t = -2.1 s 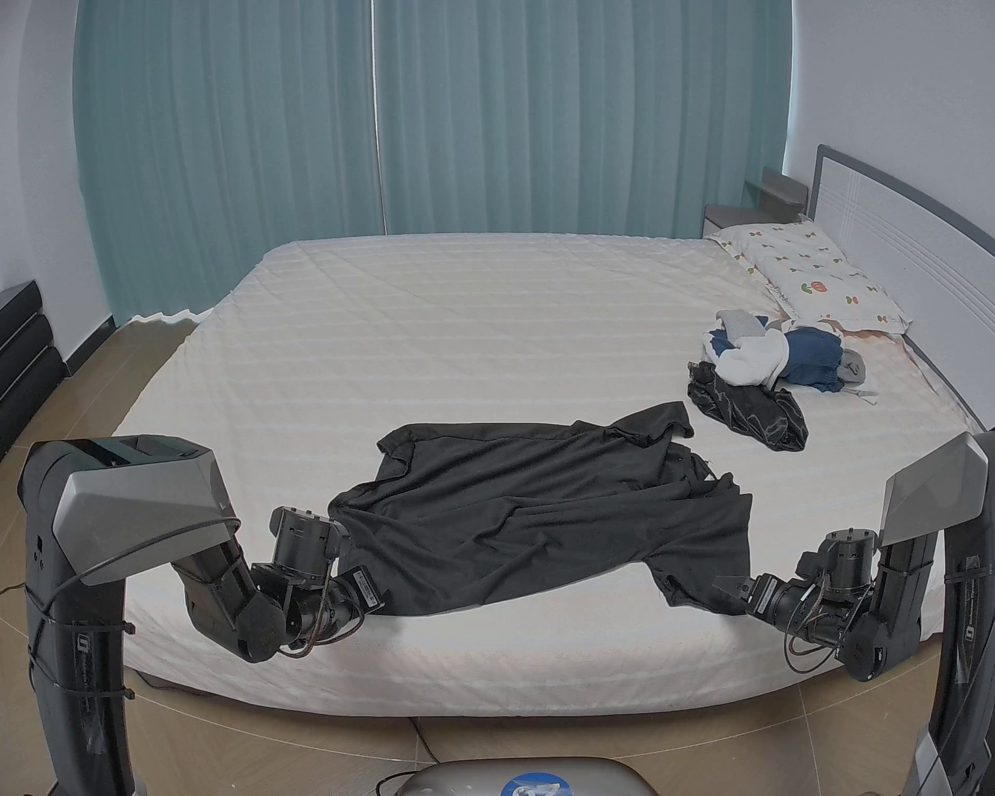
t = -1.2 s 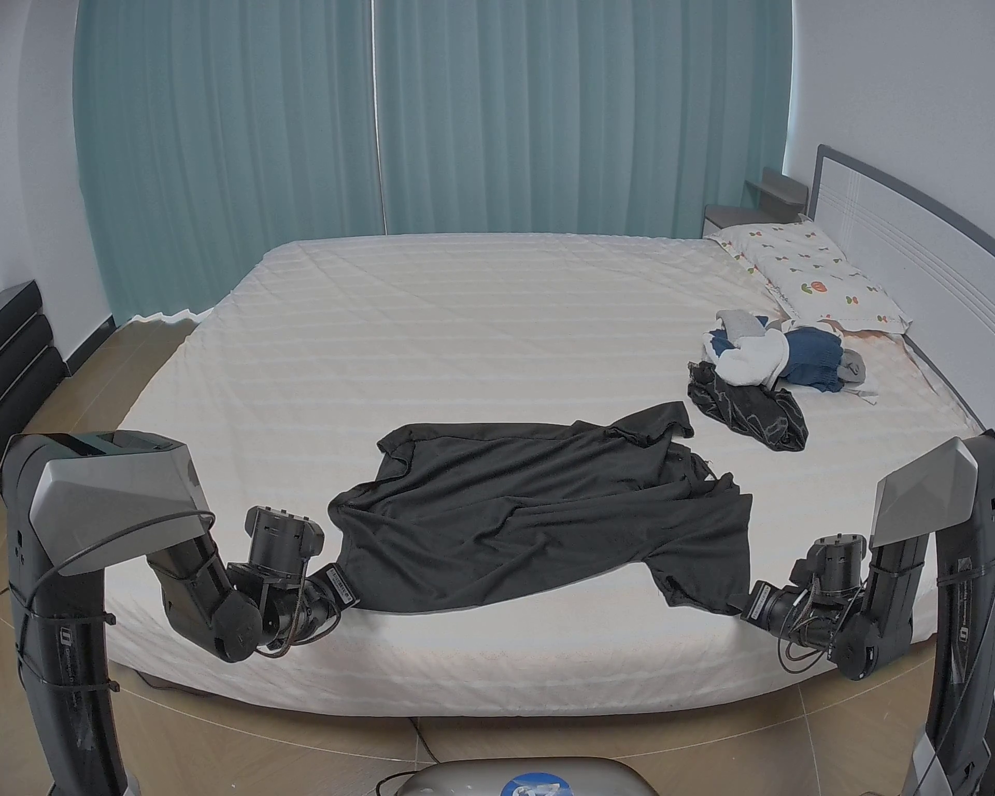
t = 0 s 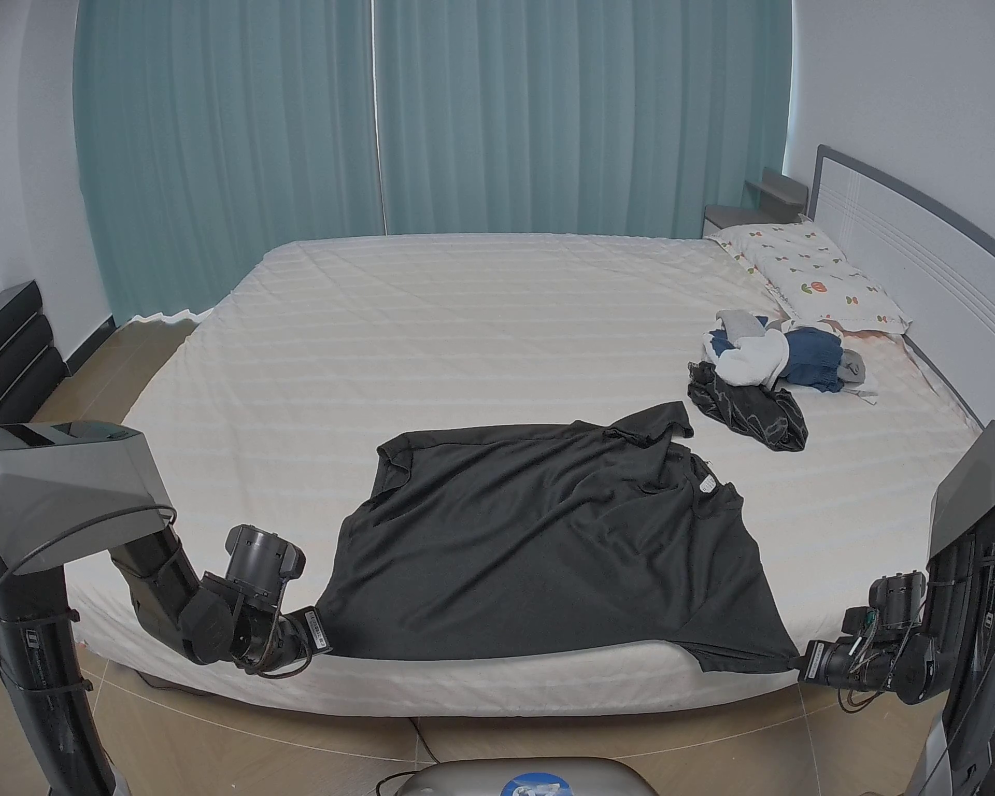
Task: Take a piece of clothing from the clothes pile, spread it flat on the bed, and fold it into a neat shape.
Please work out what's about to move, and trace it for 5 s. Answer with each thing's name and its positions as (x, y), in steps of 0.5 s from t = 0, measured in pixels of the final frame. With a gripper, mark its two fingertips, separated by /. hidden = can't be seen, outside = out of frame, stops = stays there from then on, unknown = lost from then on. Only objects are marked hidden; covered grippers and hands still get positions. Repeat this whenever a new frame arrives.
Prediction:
black T-shirt: (557, 541) (550, 543) (550, 543) (553, 579) (555, 620) (555, 627) (555, 627) (555, 627) (546, 617) stops
robot's left gripper: (307, 645)/(310, 644) (293, 637)/(341, 618) (284, 605)/(338, 566) (288, 598)/(338, 554) (291, 583)/(337, 535) (317, 533)/(362, 485) (361, 533)/(408, 490) (375, 529)/(407, 500) (354, 465)/(356, 462) (341, 464)/(343, 461) (308, 499)/(345, 454)
robot's right gripper: (794, 660)/(797, 660) (771, 641)/(816, 651) (774, 550)/(809, 577) (766, 541)/(792, 578) (763, 544)/(789, 581) (758, 550)/(784, 587) (757, 552)/(783, 589) (756, 553)/(783, 591) (756, 553)/(783, 591) (757, 551)/(784, 588) (760, 529)/(787, 566)

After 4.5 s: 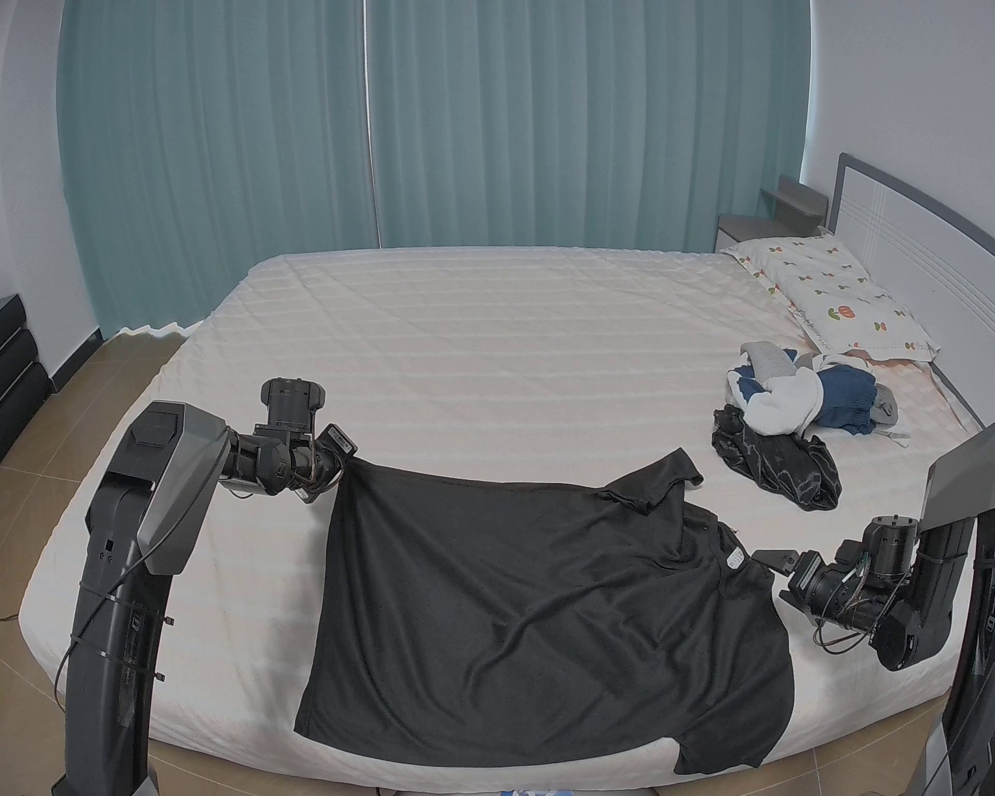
robot's left gripper: (341, 464)/(343, 461) (308, 499)/(345, 454) (295, 547)/(329, 494) (299, 554)/(328, 496) (299, 559)/(327, 500) stops
robot's right gripper: (757, 551)/(784, 588) (760, 529)/(787, 566) (707, 480)/(744, 521) (616, 444)/(664, 484) (608, 461)/(655, 499) (603, 477)/(649, 512) (594, 404)/(634, 441) (601, 387)/(644, 412) (586, 425)/(638, 435) (616, 456)/(668, 460) (674, 463)/(722, 471)

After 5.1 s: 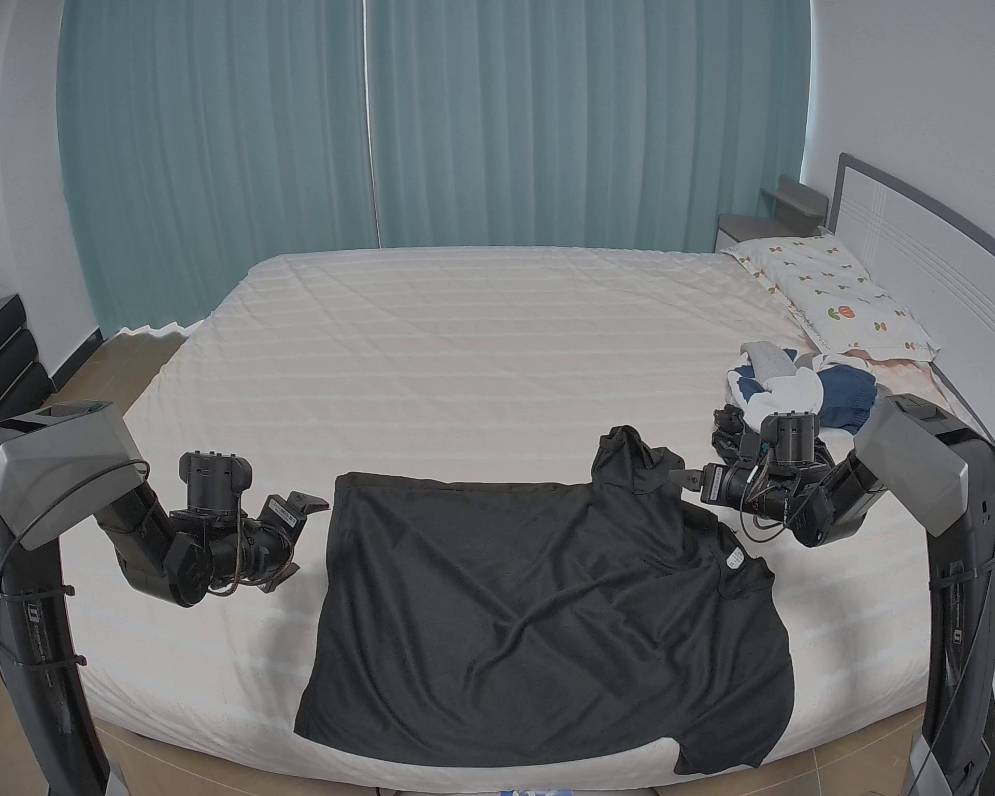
robot's left gripper: (299, 564)/(327, 505) (299, 564)/(327, 505) (299, 564)/(327, 505) (299, 564)/(327, 505) (299, 564)/(328, 505) (299, 564)/(327, 505) (304, 546)/(333, 488) (318, 483)/(354, 432) (331, 488)/(371, 447) (340, 500)/(370, 470) (330, 461)/(332, 459)
robot's right gripper: (675, 469)/(722, 477) (685, 498)/(708, 502) (709, 493)/(712, 493) (706, 466)/(747, 485) (708, 494)/(715, 498) (738, 454)/(741, 456) (728, 454)/(748, 467) (722, 469)/(761, 493) (736, 485)/(776, 510) (735, 480)/(775, 504) (737, 476)/(776, 501)

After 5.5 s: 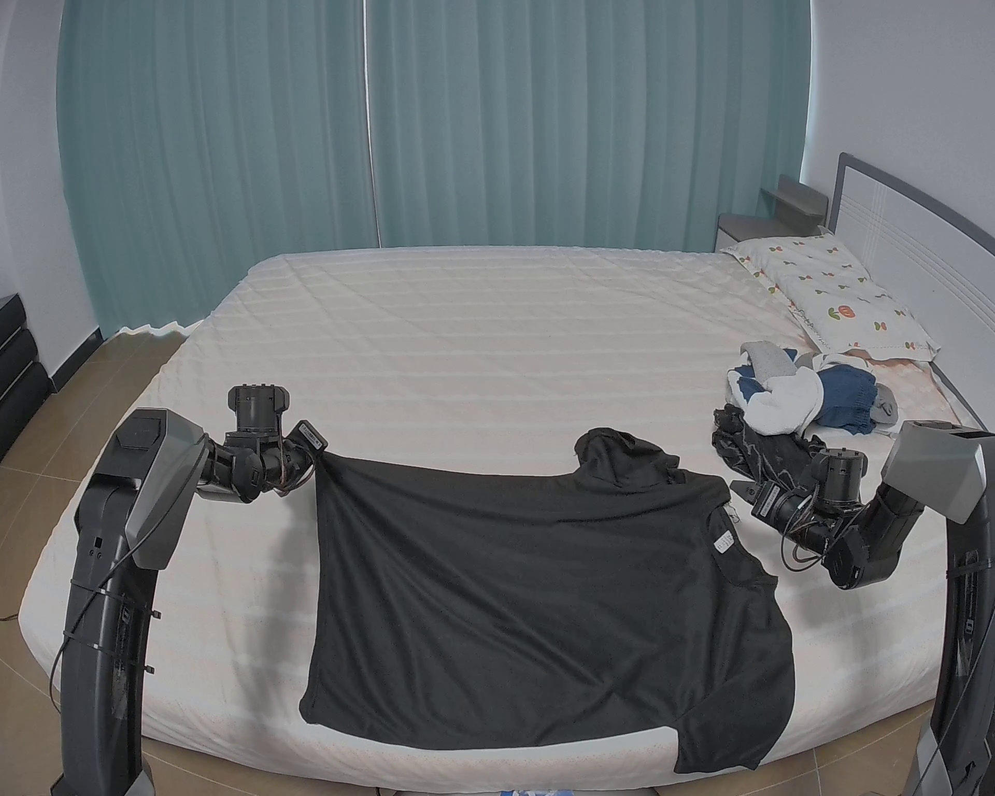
black T-shirt: (544, 597) (538, 592) (539, 594) (539, 589) (542, 557) (543, 545) (543, 543) (538, 544) (531, 548) stops
robot's left gripper: (315, 454)/(317, 451) (299, 453)/(304, 447) (283, 489)/(318, 446) (283, 548)/(321, 500) (291, 610)/(330, 560) (298, 636)/(350, 601) (314, 638)/(348, 622) (312, 647)/(316, 645) (292, 665)/(295, 664) stops
robot's right gripper: (736, 480)/(776, 505) (736, 480)/(776, 505) (747, 487)/(786, 513) (770, 522)/(808, 549) (782, 571)/(817, 598) (779, 590)/(812, 618) (778, 594)/(811, 621) (778, 596)/(811, 623) (772, 608)/(807, 634) (763, 614)/(798, 638) (726, 608)/(764, 627)

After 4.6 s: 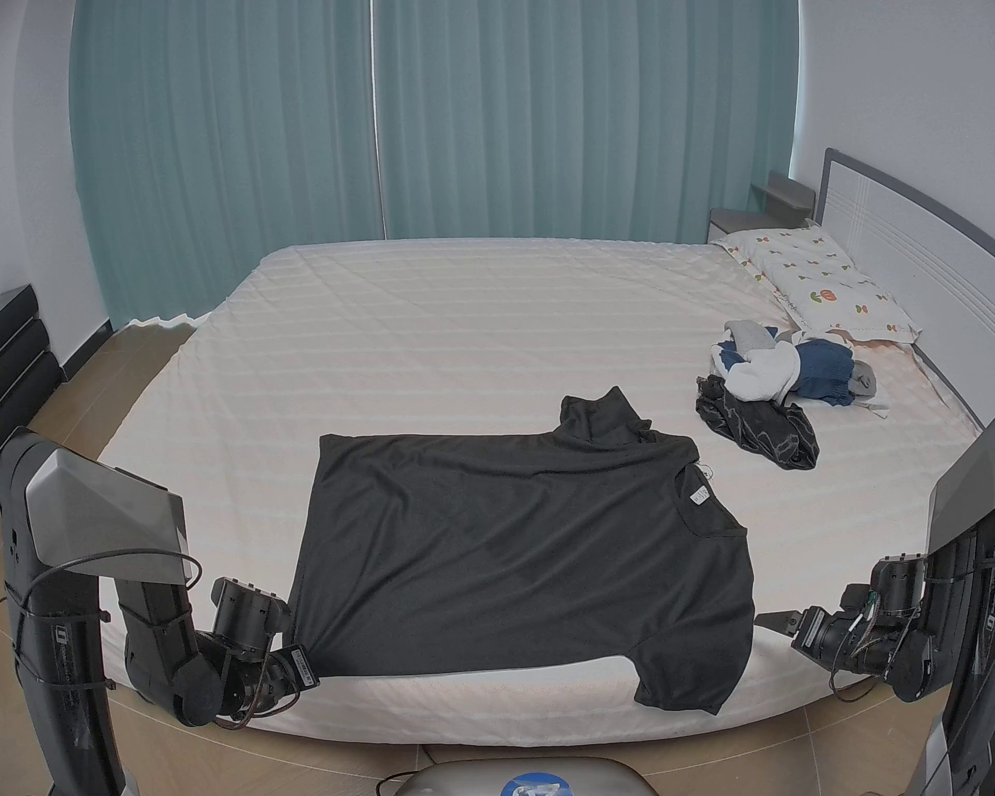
black T-shirt: (529, 549) (529, 549) (529, 549) (529, 552) (529, 556) (525, 558) (525, 558) (525, 558) (535, 574) (545, 591) (547, 602)
robot's left gripper: (292, 670)/(296, 669) (293, 670)/(296, 669) (293, 669)/(296, 668) (292, 669)/(296, 668) (290, 675)/(293, 674) (277, 682)/(302, 676) (249, 660)/(314, 641) (249, 638)/(308, 610) (253, 637)/(311, 608) (260, 637)/(317, 606) (266, 639)/(322, 607)
robot's right gripper: (760, 615)/(795, 639) (718, 606)/(756, 624) (723, 608)/(747, 617) (754, 636)/(757, 636) (764, 653)/(766, 653) (757, 649)/(773, 653) (754, 608)/(793, 625) (750, 567)/(785, 591) (751, 558)/(784, 585) (743, 530)/(776, 558) (703, 459)/(742, 489)

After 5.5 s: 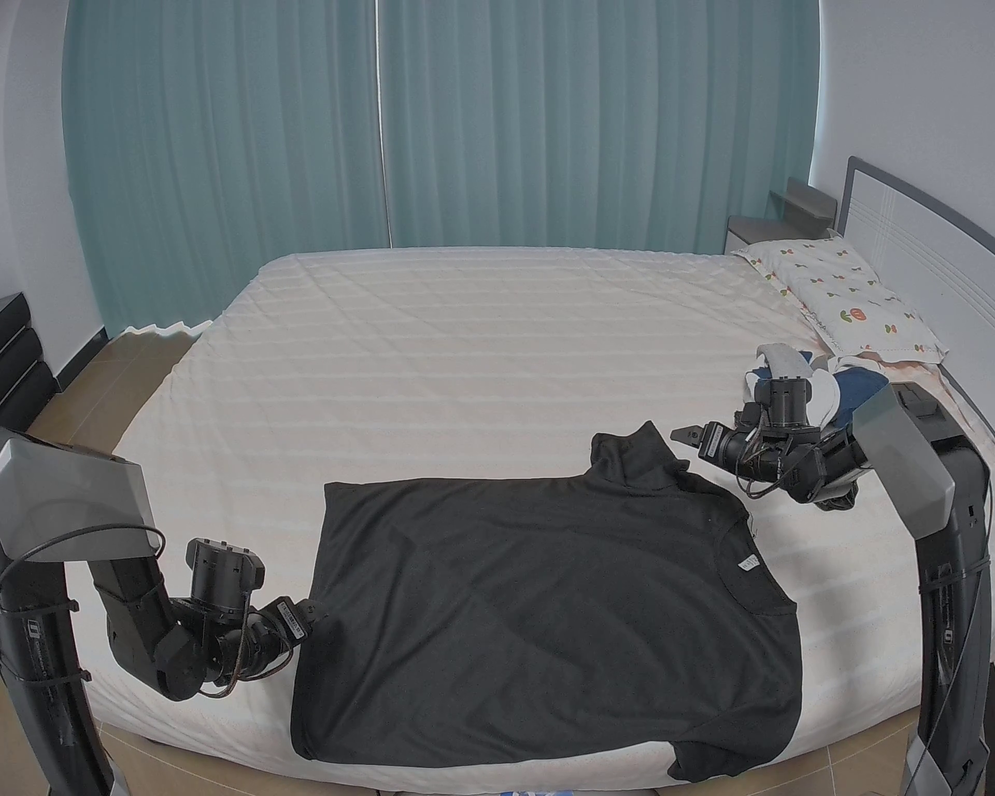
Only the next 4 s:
black T-shirt: (547, 613) (547, 613) (547, 610) (547, 609) (547, 608) (547, 606) (547, 606) (547, 602) (548, 574)
robot's left gripper: (271, 644)/(325, 610) (271, 648)/(324, 613) (270, 649)/(323, 615) (270, 652)/(324, 617) (271, 654)/(325, 619) (272, 655)/(325, 621) (271, 655)/(325, 621) (275, 661)/(329, 627) (285, 673)/(339, 641)
robot's right gripper: (676, 430)/(719, 452) (657, 440)/(698, 459) (676, 452)/(678, 453) (677, 420)/(679, 421) (672, 422)/(687, 429) (682, 418)/(722, 439) (703, 437)/(742, 460) (729, 484)/(769, 509) (757, 558)/(790, 585)

